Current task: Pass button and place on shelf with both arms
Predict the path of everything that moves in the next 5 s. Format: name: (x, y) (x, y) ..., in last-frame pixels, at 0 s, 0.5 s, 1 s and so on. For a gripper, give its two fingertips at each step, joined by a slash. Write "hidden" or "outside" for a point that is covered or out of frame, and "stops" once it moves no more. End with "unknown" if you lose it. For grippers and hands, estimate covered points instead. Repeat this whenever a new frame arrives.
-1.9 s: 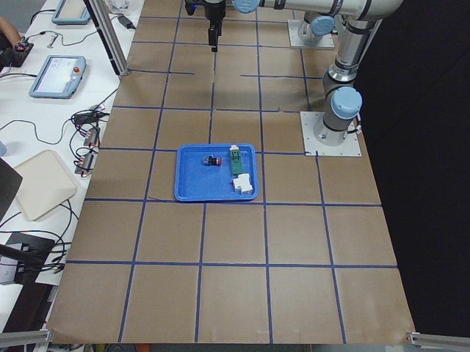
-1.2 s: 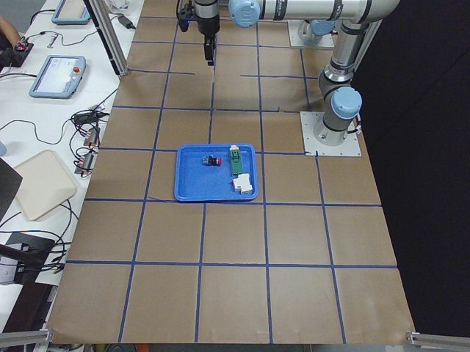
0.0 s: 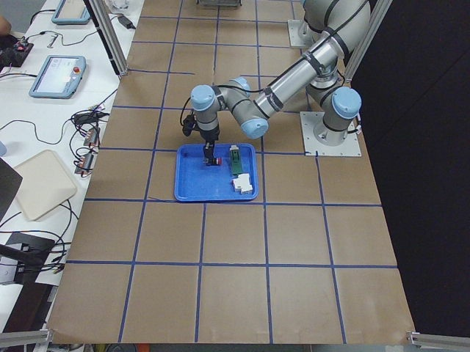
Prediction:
red-capped black push button: (212, 161) (207, 156) (203, 152) (198, 148) hidden hidden hidden hidden hidden hidden hidden
black two-finger gripper: (209, 164)/(209, 158) (205, 159)/(207, 154) (200, 155)/(204, 150) (196, 151)/(201, 147) (199, 110)/(204, 107) (202, 67)/(206, 65) (206, 25)/(209, 23) outside outside outside outside

